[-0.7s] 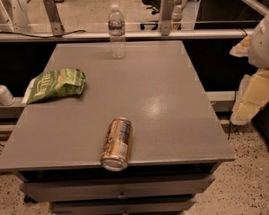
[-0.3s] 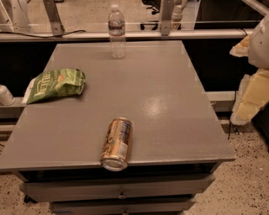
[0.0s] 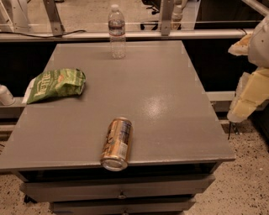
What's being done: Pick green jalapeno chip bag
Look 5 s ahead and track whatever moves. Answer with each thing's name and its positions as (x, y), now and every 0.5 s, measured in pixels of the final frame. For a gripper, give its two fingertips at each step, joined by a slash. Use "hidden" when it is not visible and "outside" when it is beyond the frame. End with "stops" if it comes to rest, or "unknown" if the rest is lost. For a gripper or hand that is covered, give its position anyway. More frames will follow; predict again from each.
robot gripper: (232, 118)/(229, 51) (203, 111)/(208, 53) (171, 104)/(181, 54) (134, 103)/(150, 55) (113, 102)/(131, 55) (109, 103)/(127, 57) (95, 100)/(113, 57) (81, 99)/(99, 58) (71, 98)/(87, 61) (66, 92)/(77, 65) (67, 80)/(74, 63)

